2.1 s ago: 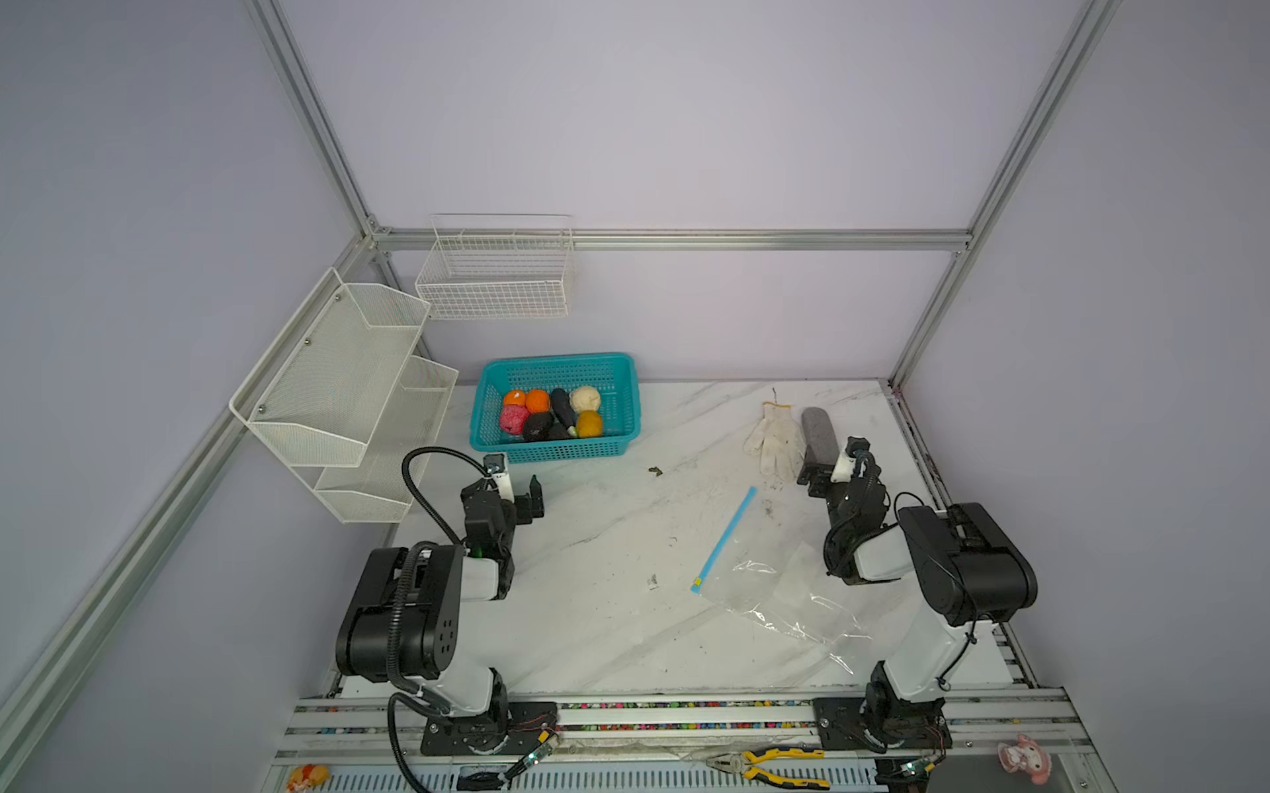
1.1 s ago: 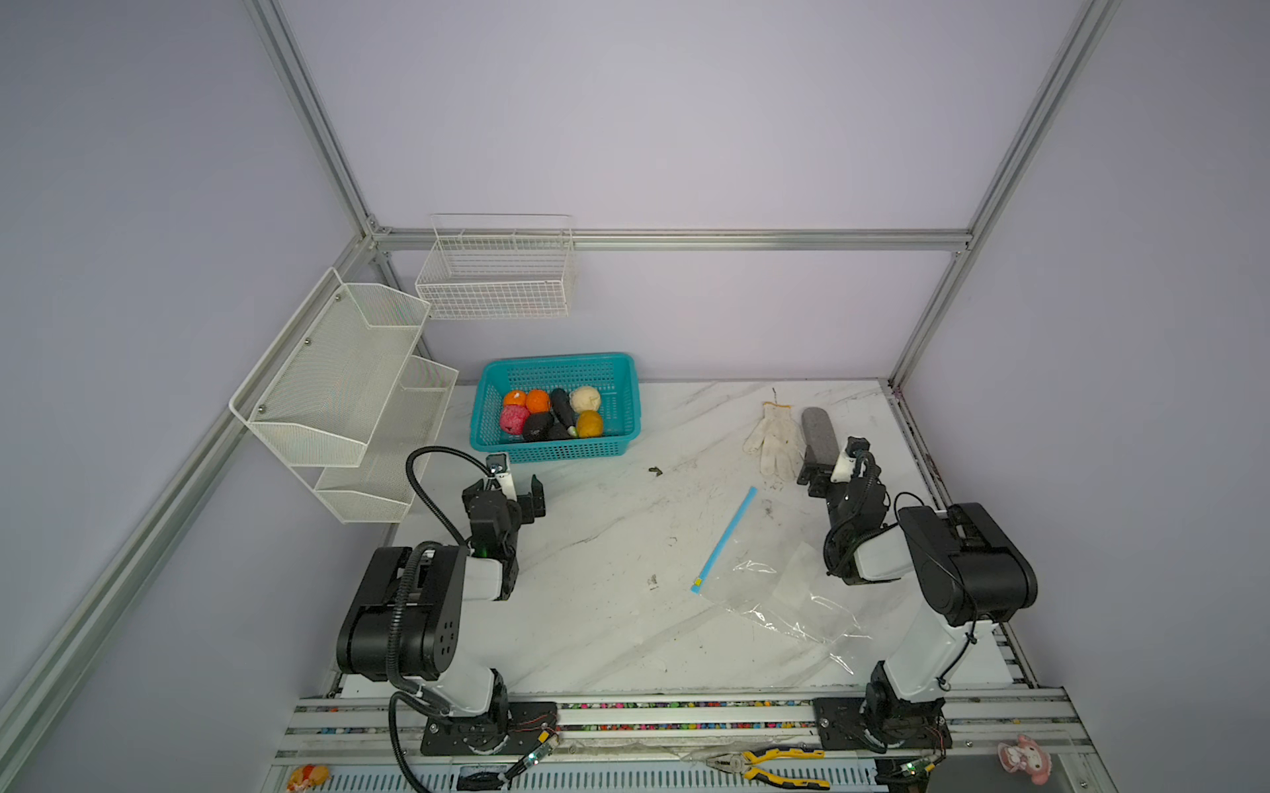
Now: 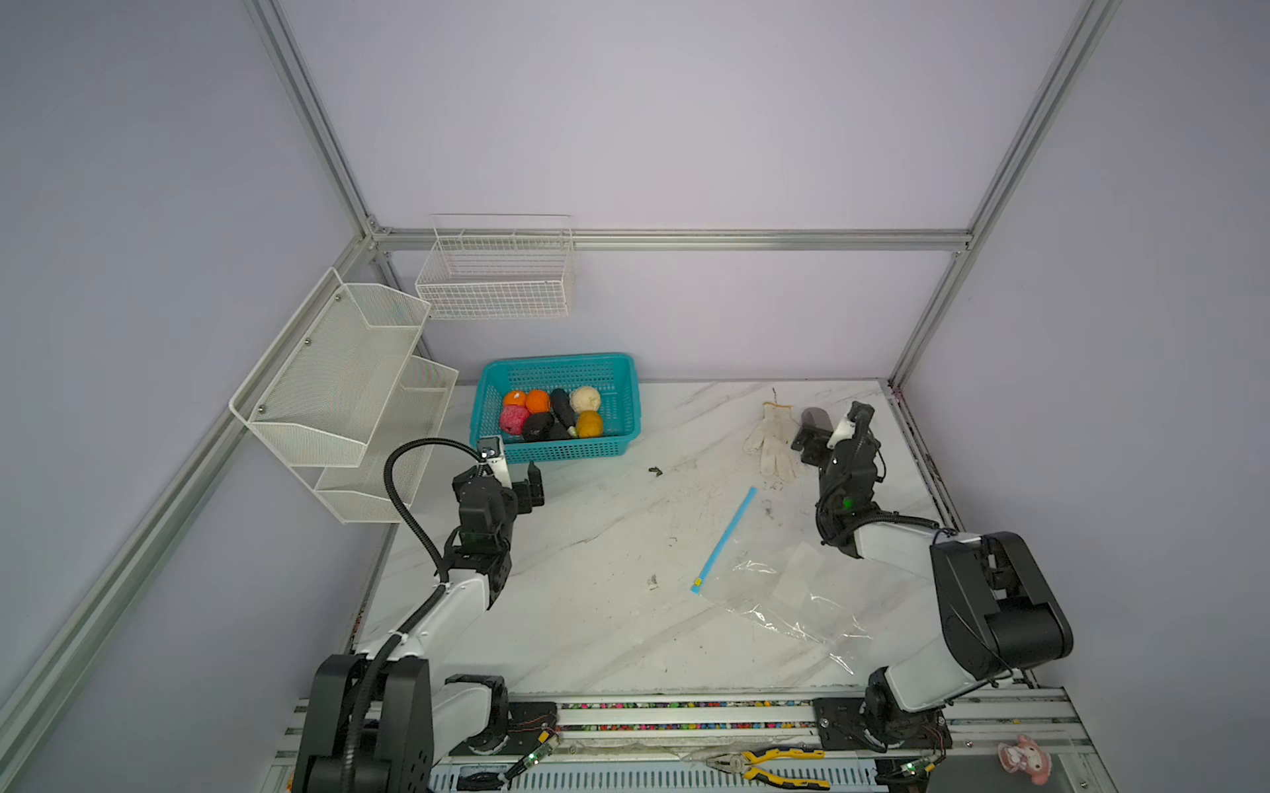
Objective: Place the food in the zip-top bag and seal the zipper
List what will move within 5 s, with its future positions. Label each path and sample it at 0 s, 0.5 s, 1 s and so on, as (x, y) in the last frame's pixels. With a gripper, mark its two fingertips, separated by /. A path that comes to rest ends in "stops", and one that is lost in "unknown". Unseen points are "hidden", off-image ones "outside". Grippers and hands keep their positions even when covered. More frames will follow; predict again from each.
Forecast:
clear zip-top bag with blue zipper: (798, 581) (798, 581) (798, 581) (798, 581) (786, 575) (782, 563) (773, 553) (763, 544) stops
left gripper: (534, 464)/(490, 468) (623, 496)/(621, 533) (663, 507)/(656, 545) (681, 506)/(673, 543) (685, 502)/(677, 537) (683, 500)/(675, 537) (680, 495)/(675, 532) (680, 493)/(676, 528) (677, 489)/(674, 525) (639, 500)/(642, 534) (593, 515)/(603, 547)
right gripper: (796, 442)/(818, 424) (776, 488)/(792, 458) (840, 516)/(861, 491) (849, 543)/(871, 525) (835, 549)/(855, 531) (828, 533)/(849, 513) (818, 516)/(838, 495) (802, 502)/(820, 480) (787, 492)/(801, 469) (699, 504)/(710, 480) (591, 519)/(601, 496)

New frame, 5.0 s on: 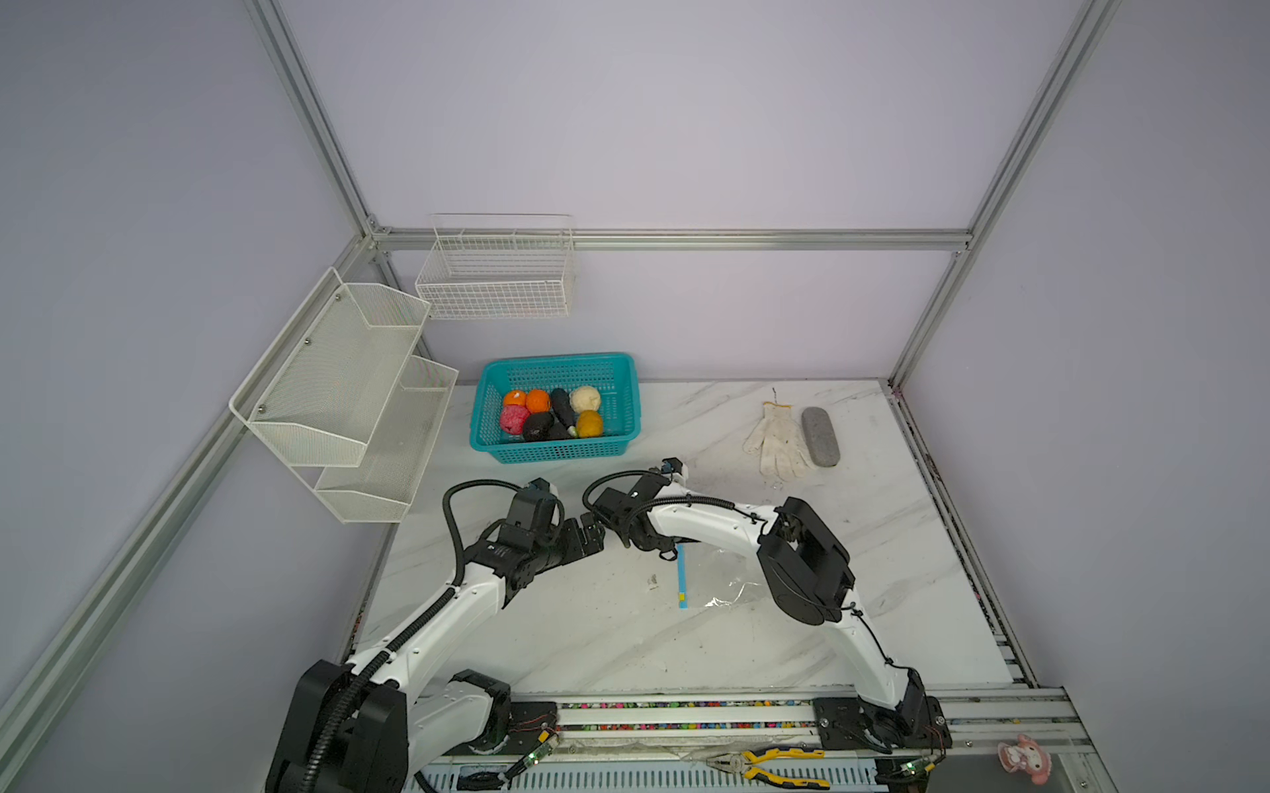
clear zip-top bag with blue zipper: (756, 539) (756, 539) (759, 541) (769, 541) (783, 542) (790, 543) (789, 542) (787, 534) (786, 523) stops
left gripper: (593, 515)/(603, 547) (578, 517)/(592, 549) (574, 517)/(588, 549) (574, 519)/(587, 550) (574, 519)/(587, 551) (574, 519)/(588, 551) (579, 517)/(592, 550) (608, 520)/(618, 546) (684, 528)/(684, 537) (716, 522)/(716, 527) (719, 518)/(719, 522)
right gripper: (591, 519)/(601, 496) (590, 524)/(600, 501) (589, 529)/(599, 505) (595, 537)/(603, 513) (603, 546)/(610, 523) (611, 545)/(618, 522) (625, 535)/(635, 513) (674, 522)/(681, 508) (711, 533)/(715, 524) (717, 532)/(719, 526) (723, 530)/(725, 524)

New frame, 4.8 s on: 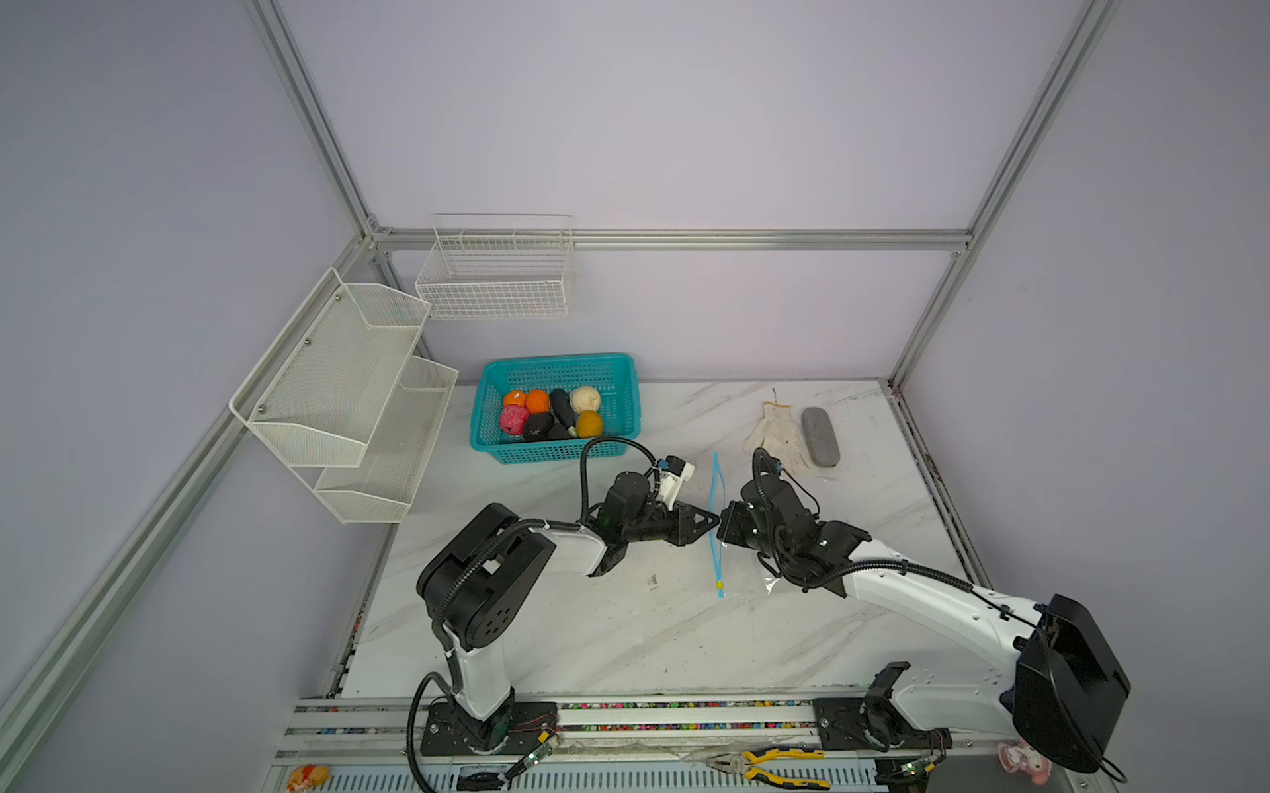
right gripper: (720, 529)/(722, 523) (726, 531)/(728, 525) (716, 524)/(718, 518) (706, 517)/(708, 511) (701, 511)/(702, 506) (728, 506)/(730, 500) (713, 507)/(715, 501) (708, 503)/(710, 497) stops

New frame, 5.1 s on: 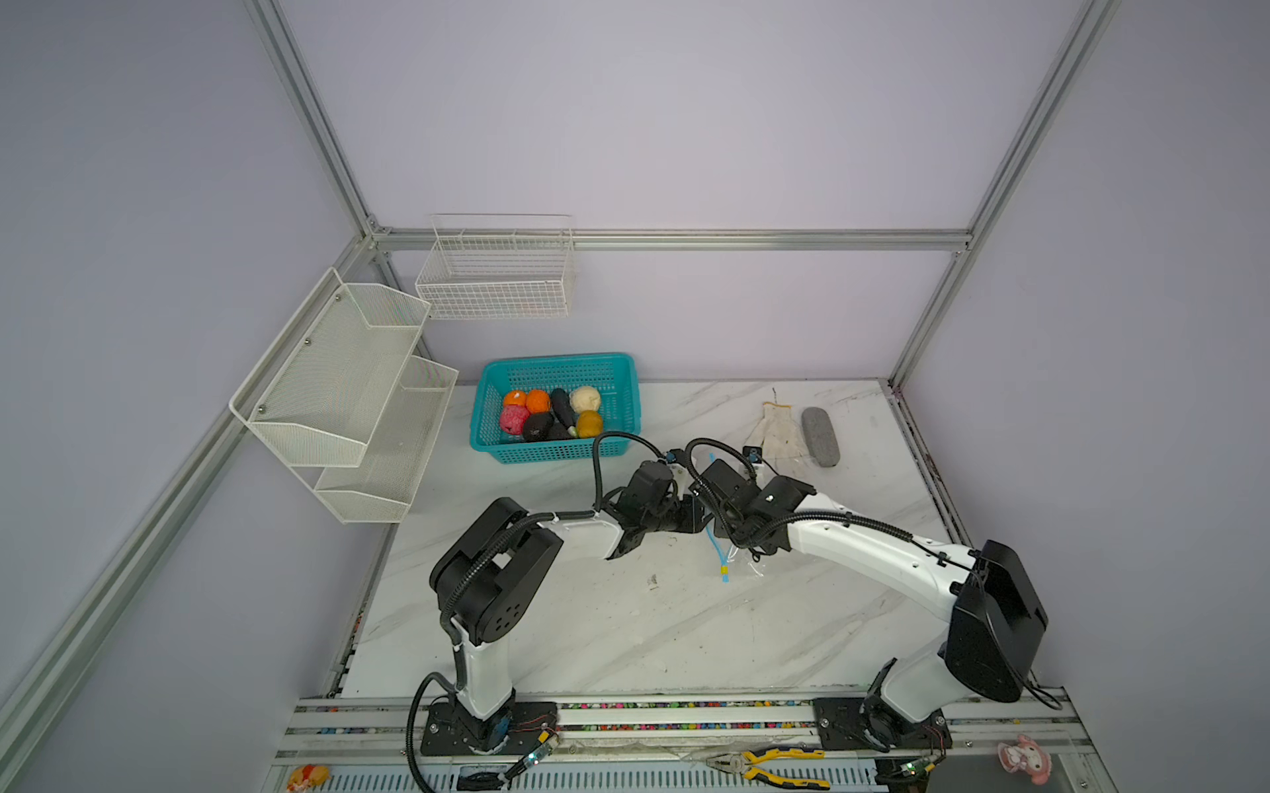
clear zip-top bag with blue zipper: (780, 510) (776, 506) (774, 502) (772, 502) (770, 506) (767, 504) (764, 504) (760, 502) (758, 504) (756, 504) (745, 504)
teal plastic basket of toy food: (556, 406) (556, 406) (556, 406) (556, 406) (556, 406) (556, 406) (556, 406) (556, 406) (556, 412) (556, 431) (556, 434)
yellow-orange toy fruit: (589, 424) (589, 424) (589, 424) (589, 424) (589, 424) hidden (589, 424) hidden hidden hidden (592, 458)
left gripper: (710, 513)/(710, 519) (707, 498)/(707, 504) (704, 494)/(704, 502) (702, 488)/(702, 502) (690, 480)/(690, 508) (648, 420)/(649, 449) (613, 395)/(615, 422) (599, 406)/(599, 434) (595, 416)/(595, 444) (597, 433)/(597, 462) (608, 433)/(606, 462)
right gripper: (707, 496)/(708, 490) (714, 496)/(716, 490) (714, 494)/(716, 488) (708, 492)/(710, 486) (702, 496)/(704, 490) (704, 503)/(706, 497) (702, 508)/(704, 502) (698, 510)/(701, 504) (696, 511)/(698, 506) (695, 513)/(697, 507) (685, 513)/(687, 508)

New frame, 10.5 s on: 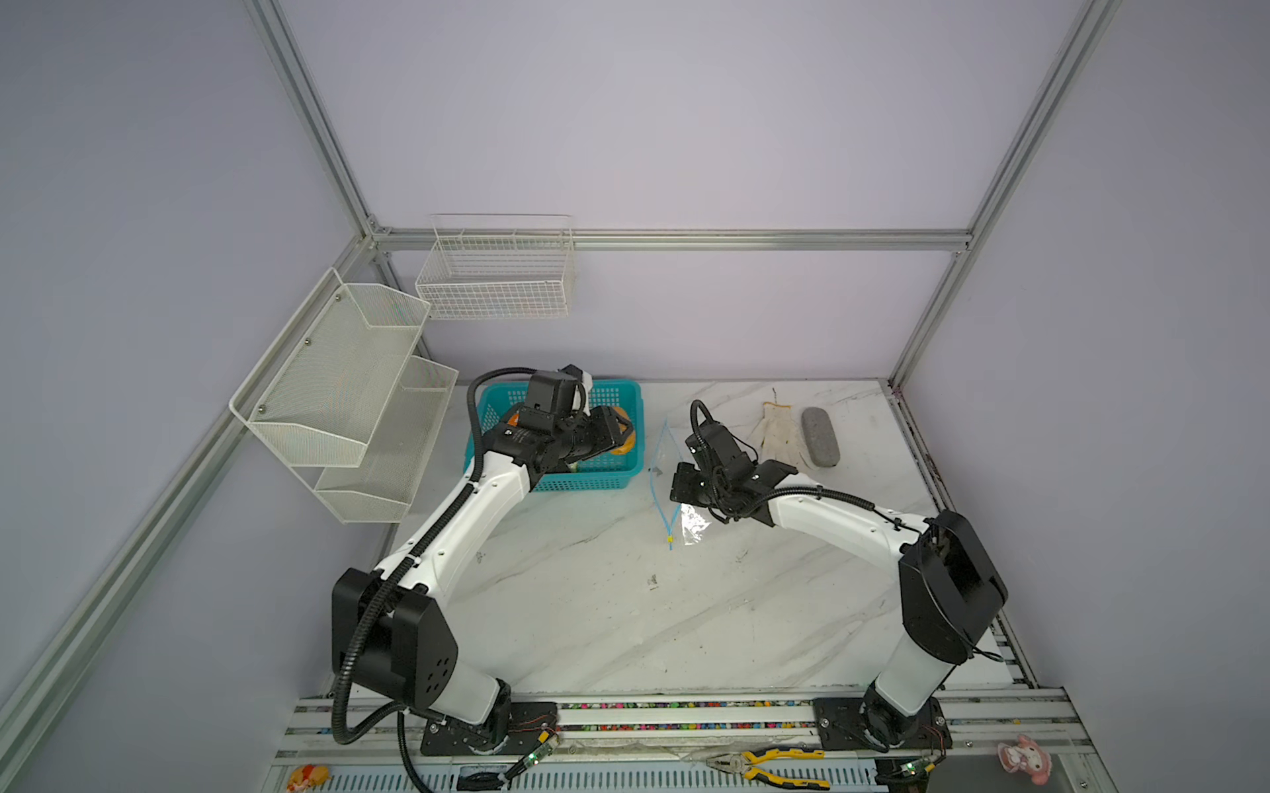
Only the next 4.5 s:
yellow-orange toy fruit: (619, 430) (652, 440) (664, 447) (661, 449) (666, 460) (683, 485) hidden hidden hidden hidden
left gripper: (623, 412)/(629, 438) (656, 426)/(662, 446) (668, 435)/(673, 454) (664, 437)/(669, 460) (663, 440)/(667, 465) (668, 446)/(672, 471) (671, 447)/(671, 470) (653, 439)/(653, 464) (625, 426)/(626, 456) (603, 419)/(603, 449)

